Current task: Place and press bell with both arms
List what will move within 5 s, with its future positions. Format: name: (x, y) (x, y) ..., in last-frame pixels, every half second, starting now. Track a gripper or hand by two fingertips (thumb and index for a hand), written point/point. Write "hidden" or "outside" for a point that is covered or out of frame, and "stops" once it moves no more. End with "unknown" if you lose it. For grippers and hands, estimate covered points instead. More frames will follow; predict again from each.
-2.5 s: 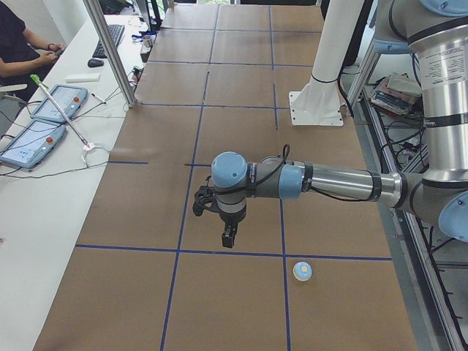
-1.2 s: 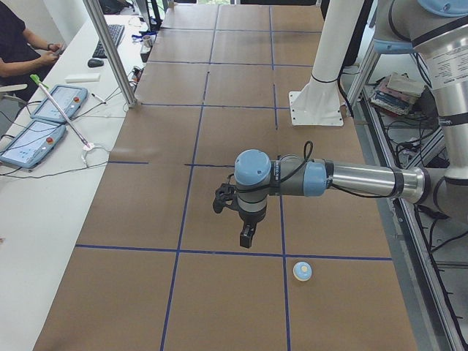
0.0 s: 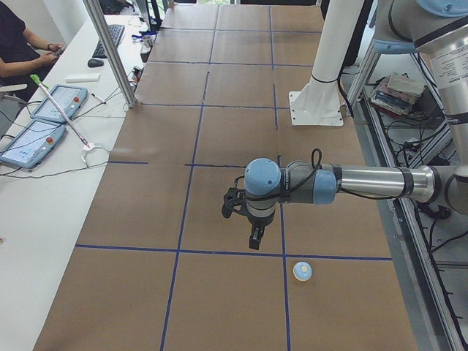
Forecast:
small blue and white bell: (303, 271) (303, 271) (303, 271) (303, 271) (303, 271) (303, 271) (301, 268) (290, 249) (279, 230) hidden hidden
right gripper: (254, 249)/(254, 246) (265, 261)/(265, 257) (276, 273)/(276, 269) (287, 285)/(287, 280) (293, 290)/(294, 275) (294, 290)/(295, 274) (292, 285)/(294, 271) (282, 263)/(286, 250) (273, 241)/(277, 230) (257, 200)/(261, 191) (242, 154)/(244, 148)

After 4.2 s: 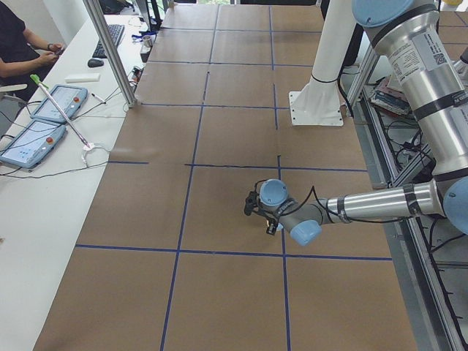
small blue and white bell: (276, 224) hidden hidden (235, 104) (230, 102) (225, 101) (224, 102) (225, 104) stops
right gripper: (270, 234)/(274, 223) (251, 182)/(254, 175) (240, 143)/(241, 137) (235, 112)/(234, 106) (231, 108)/(229, 103) (227, 106)/(224, 101) (226, 107)/(223, 102) (227, 109)/(224, 104) (225, 109)/(223, 105) (222, 108)/(222, 105) (221, 111)/(222, 107)

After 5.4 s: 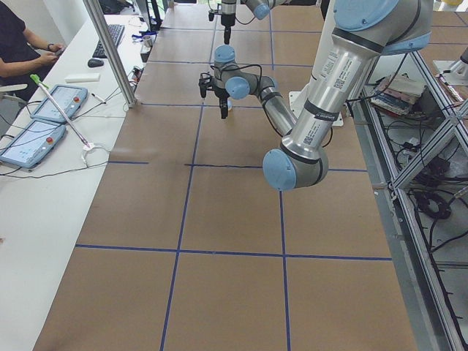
right gripper: (224, 119)/(224, 116) (226, 121)/(227, 118) (229, 123)/(229, 120) (231, 124)/(232, 121) (233, 121)/(234, 118) (235, 118)/(236, 116) (235, 118)/(236, 115) (235, 118)/(236, 116) (235, 119)/(236, 116) (230, 132)/(231, 129) (221, 152)/(223, 149)
left gripper: (226, 44)/(227, 44) (224, 60)/(225, 60) (222, 77)/(223, 77) (220, 90)/(222, 90) (222, 95)/(223, 95) (223, 99)/(224, 99) (222, 96)/(223, 96) (221, 90)/(222, 90) (219, 85)/(221, 85) (221, 68)/(223, 68) (225, 46)/(227, 46)
hand on the left: (54, 53)/(58, 57) (54, 54)/(58, 58) (54, 54)/(58, 59) (53, 57)/(57, 61) (49, 64)/(52, 68) (45, 72)/(48, 75) (43, 76)/(45, 79) (41, 79)/(44, 82) stops
hand on the right: (58, 47)/(62, 50) (58, 48)/(62, 51) (57, 50)/(62, 52) (57, 52)/(61, 53) (57, 55)/(60, 56) (56, 59)/(59, 59) (56, 59)/(59, 58) (55, 57)/(60, 57) (54, 55)/(60, 55) outside outside

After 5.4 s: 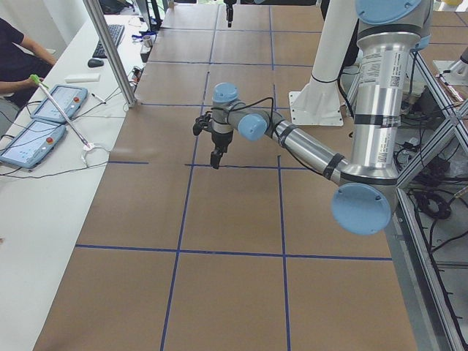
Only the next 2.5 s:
right gripper: (214, 168)/(216, 165) (226, 194)/(228, 191) (239, 220)/(240, 216) (251, 246)/(252, 242) (242, 246)/(243, 242) (232, 245)/(233, 241)

